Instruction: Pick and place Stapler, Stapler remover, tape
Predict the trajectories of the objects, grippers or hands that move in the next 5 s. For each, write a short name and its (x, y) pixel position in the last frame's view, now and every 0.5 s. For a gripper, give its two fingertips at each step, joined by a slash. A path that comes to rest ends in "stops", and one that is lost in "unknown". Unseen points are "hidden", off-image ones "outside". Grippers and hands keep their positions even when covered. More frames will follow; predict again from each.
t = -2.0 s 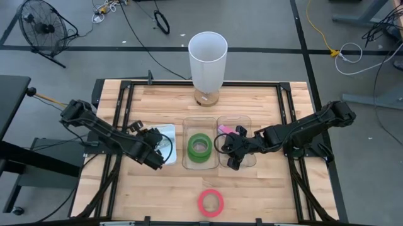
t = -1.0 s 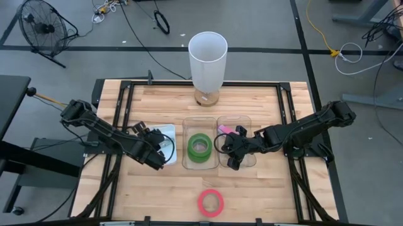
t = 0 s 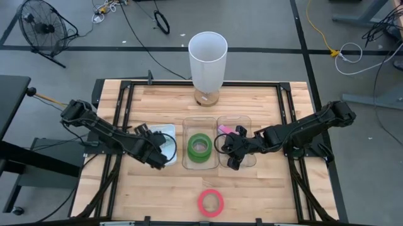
robot's left gripper: (154, 136)/(159, 144) (161, 140)/(166, 148) (188, 175)/(188, 185) (191, 181)/(191, 192) (193, 176)/(193, 186) (191, 174)/(191, 185) stops
robot's right gripper: (222, 150)/(223, 148) (222, 150)/(223, 148) (223, 155)/(224, 153) (220, 183)/(220, 181) outside/(216, 224) (215, 222)/(214, 219) (216, 222)/(213, 212) (214, 220)/(211, 209) (214, 218)/(213, 207) (218, 217)/(216, 207) (217, 213)/(215, 203)

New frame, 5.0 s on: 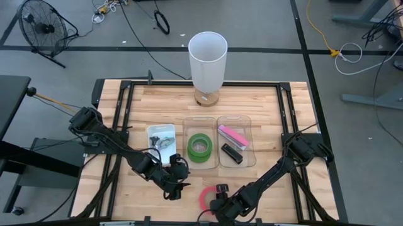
red tape roll: (212, 200) (216, 194) (214, 199) (209, 179) (203, 160) (198, 140) (199, 139) (199, 139) (200, 147) stops
robot's left gripper: (190, 174)/(190, 184) (190, 174)/(190, 184) (190, 174)/(190, 184) (190, 174)/(190, 184) (190, 174)/(190, 184) (190, 173)/(190, 184) (190, 173)/(190, 184) (190, 173)/(190, 184) (190, 173)/(190, 184) (192, 169)/(191, 180) (203, 149)/(204, 162)
robot's right gripper: (217, 213)/(215, 203) (216, 207)/(216, 204) (215, 214)/(214, 211) (210, 205)/(209, 202) (194, 165)/(194, 162) (196, 153)/(196, 150) (197, 151)/(198, 148) (197, 150)/(198, 147) (195, 153)/(197, 145) (194, 153)/(194, 146) (194, 136)/(192, 129)

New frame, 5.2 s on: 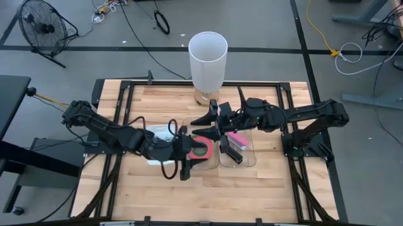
robot's left gripper: (206, 147)/(208, 159) (210, 129)/(213, 140) (202, 121)/(205, 132) (197, 108)/(200, 117) (178, 114)/(182, 123) (167, 120)/(170, 128) (161, 124)/(164, 132) (159, 119)/(161, 126) (155, 114)/(156, 121) stops
robot's right gripper: (193, 132)/(191, 124) (192, 128)/(191, 120) (215, 131)/(213, 123) (232, 150)/(229, 143) (235, 153)/(234, 147) (234, 135)/(236, 129) (242, 126)/(245, 120) (249, 133)/(249, 127) (252, 129)/(253, 123) (258, 148)/(255, 142) (256, 146)/(254, 140)

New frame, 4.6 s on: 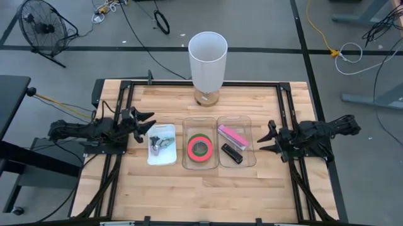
robot's left gripper: (155, 114)/(156, 121) (155, 114)/(156, 121) (155, 114)/(156, 121) (155, 115)/(156, 122) (155, 115)/(156, 122) (155, 115)/(156, 122) (155, 115)/(157, 123) (158, 133)/(156, 143) stops
robot's right gripper: (259, 149)/(257, 143) (256, 146)/(255, 139) (257, 144)/(255, 138) (256, 144)/(254, 138) (254, 134)/(254, 127) stops

